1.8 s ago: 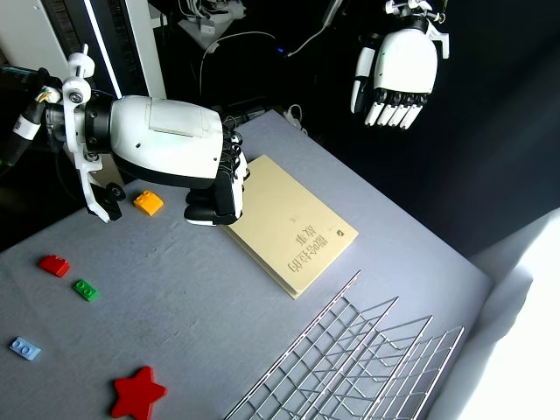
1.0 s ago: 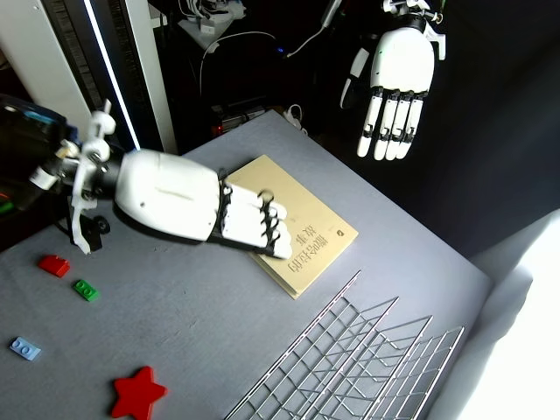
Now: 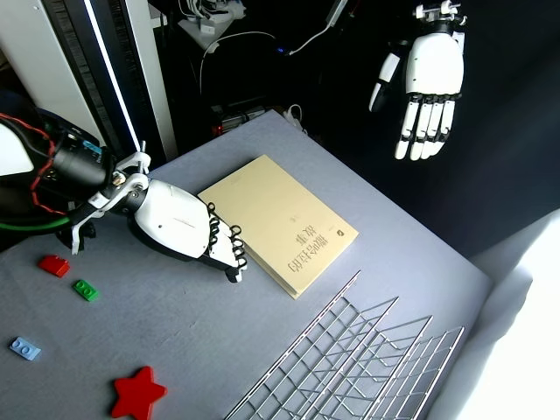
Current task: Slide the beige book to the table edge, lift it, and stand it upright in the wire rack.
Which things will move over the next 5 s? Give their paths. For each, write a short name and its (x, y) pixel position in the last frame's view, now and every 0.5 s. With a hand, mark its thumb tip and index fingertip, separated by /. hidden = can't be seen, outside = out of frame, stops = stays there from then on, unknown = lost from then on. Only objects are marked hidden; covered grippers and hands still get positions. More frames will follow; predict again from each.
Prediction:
beige book: (278, 220) (284, 216) (289, 212) (295, 208) (302, 203) (308, 199) (312, 196) (317, 192) (321, 190) (327, 185) (330, 182)
left robot hand: (198, 242)/(238, 241) (207, 239)/(246, 237) (217, 236)/(254, 234) (226, 231)/(262, 229) (235, 226)/(269, 223) (242, 220)/(274, 217) (247, 214)/(278, 210) (257, 210)/(285, 207) (263, 209)/(291, 205) (270, 202)/(297, 197) (275, 199)/(302, 195)

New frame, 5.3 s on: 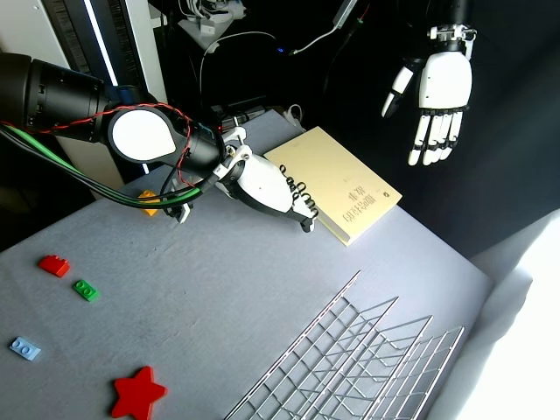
beige book: (332, 181) (335, 180) (337, 178) (339, 177) (341, 175) stops
left robot hand: (277, 199)/(304, 195) (280, 194)/(307, 190) (284, 191)/(310, 187) (289, 189)/(313, 185) (293, 188)/(317, 183) (294, 187)/(317, 182) (293, 187)/(317, 182) (294, 188)/(318, 183) stops

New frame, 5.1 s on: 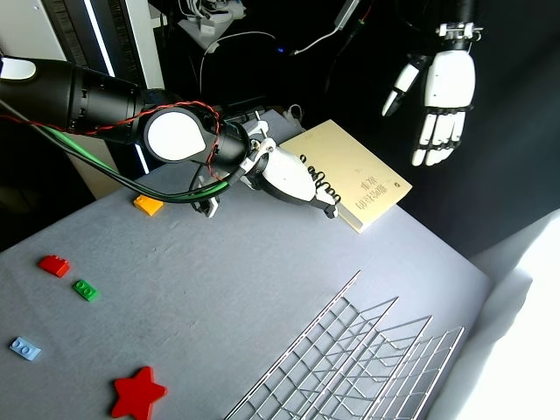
left robot hand: (298, 188)/(322, 184) (286, 185)/(324, 180) (274, 181)/(327, 176) (268, 177)/(329, 171) (272, 171)/(331, 164) (276, 166)/(333, 158) (276, 164)/(333, 155) (283, 170)/(335, 157) (286, 173)/(336, 163) (271, 178)/(330, 169) (273, 172)/(328, 162)
right robot hand: (384, 115)/(416, 165) (394, 112)/(434, 163) (404, 110)/(452, 161) (411, 113)/(463, 161) (416, 125)/(463, 162) (416, 133)/(457, 163) (402, 135)/(436, 165) (392, 141)/(423, 169) (384, 146)/(415, 174) (377, 150)/(406, 177) (372, 154)/(400, 179)

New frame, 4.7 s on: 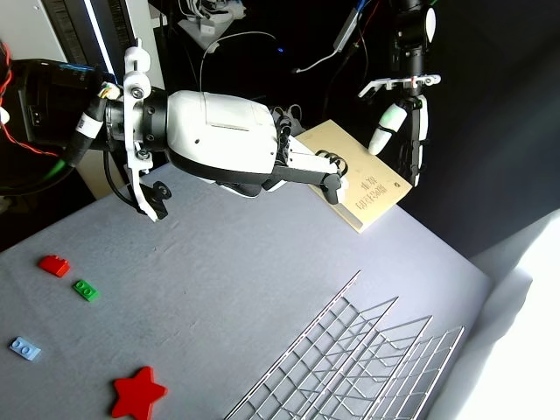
beige book: (344, 173) (344, 173) (344, 173) (344, 173) (340, 173) (337, 173) (343, 173) (351, 173) (364, 174) (375, 173) (378, 173)
left robot hand: (265, 188)/(326, 174) (278, 162)/(330, 154) stops
right robot hand: (373, 152)/(402, 178) (371, 156)/(399, 179) (367, 158)/(394, 180) (358, 158)/(382, 181) (360, 160)/(377, 179) (363, 162)/(372, 177) (371, 160)/(380, 175) (380, 158)/(389, 174) (391, 158)/(400, 174) (401, 157)/(411, 173) (405, 157)/(414, 173)

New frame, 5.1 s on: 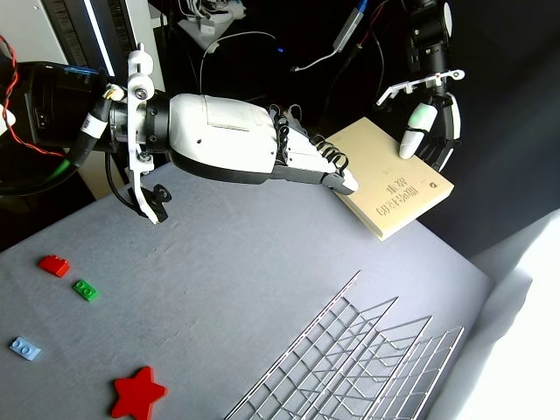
beige book: (378, 173) (380, 173) (380, 173) (380, 173) (381, 173) (381, 173) (382, 173) (383, 173) (383, 173) (391, 175) (401, 177)
right robot hand: (405, 157)/(415, 173) (407, 157)/(417, 173) (407, 157)/(417, 173) (407, 157)/(417, 173) (407, 156)/(417, 173) (408, 155)/(418, 173) (409, 155)/(419, 172) (409, 155)/(419, 172) (409, 156)/(419, 172) (416, 154)/(427, 172) (425, 152)/(437, 171)

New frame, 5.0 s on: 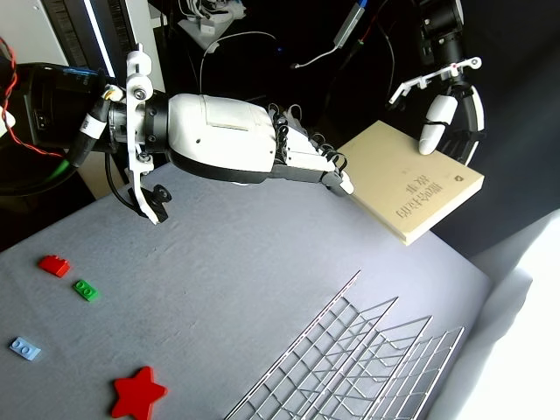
beige book: (401, 177) (420, 180) (444, 181) (454, 183) (471, 188) (504, 192) (514, 194) (507, 195) (491, 200) (483, 203) (476, 206)
left robot hand: (273, 171)/(328, 158) (276, 168)/(318, 173) (278, 168)/(296, 185) (278, 168)/(296, 186) stops
right robot hand: (425, 152)/(437, 171) (443, 148)/(458, 167) (464, 142)/(481, 163) (473, 138)/(493, 160) (484, 138)/(507, 161) (515, 134)/(536, 160) (528, 131)/(549, 159) (525, 127)/(546, 158) (505, 131)/(528, 163) (494, 134)/(518, 166) (486, 136)/(510, 169)

